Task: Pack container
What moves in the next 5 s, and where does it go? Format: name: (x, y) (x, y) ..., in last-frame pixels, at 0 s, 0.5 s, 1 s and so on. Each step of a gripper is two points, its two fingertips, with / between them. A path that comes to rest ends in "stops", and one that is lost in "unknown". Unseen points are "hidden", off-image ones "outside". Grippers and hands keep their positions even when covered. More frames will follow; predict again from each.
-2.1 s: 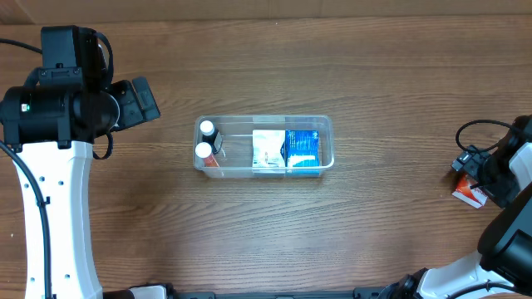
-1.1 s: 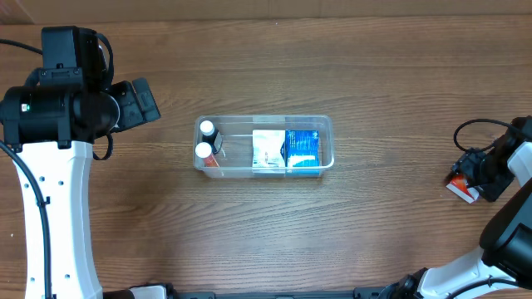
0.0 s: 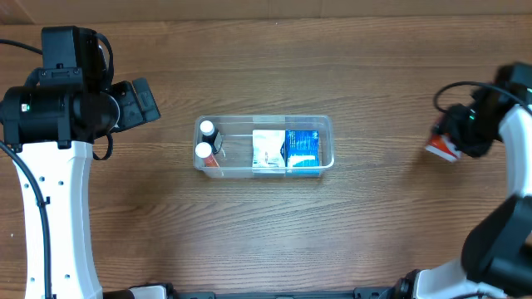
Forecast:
red and white medicine box: (445, 145) (333, 119) (308, 149) stops
robot's left gripper: (99, 124)/(149, 105) (99, 123)/(149, 105) (99, 124)/(149, 105) (99, 124)/(149, 105) (100, 124)/(150, 106) (129, 106)/(177, 99) (131, 111)/(180, 106) (121, 154)/(178, 155) (134, 203)/(184, 204) (135, 211)/(185, 212) (135, 211)/(185, 213)
robot's right gripper: (433, 135)/(455, 147) (316, 130)/(342, 125) (297, 151)/(321, 147) (288, 153)/(325, 147) (297, 101)/(340, 95) (356, 56)/(403, 61) (391, 76)/(440, 89) (409, 155)/(457, 168) (407, 172)/(454, 185) (407, 174)/(454, 187) (394, 186)/(443, 185)

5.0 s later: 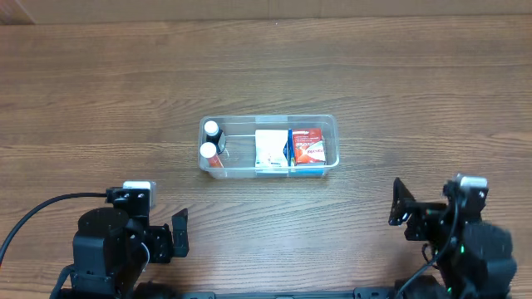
robot's left gripper: (135, 211)/(185, 212) (135, 211)/(185, 213) (135, 211)/(185, 213) (135, 211)/(185, 213) (135, 213)/(185, 214) (144, 198)/(189, 199) (148, 167)/(195, 178) (150, 171)/(196, 182) stops
robot's right gripper: (395, 186)/(445, 186) (381, 175)/(428, 169) (372, 172)/(418, 165) stops

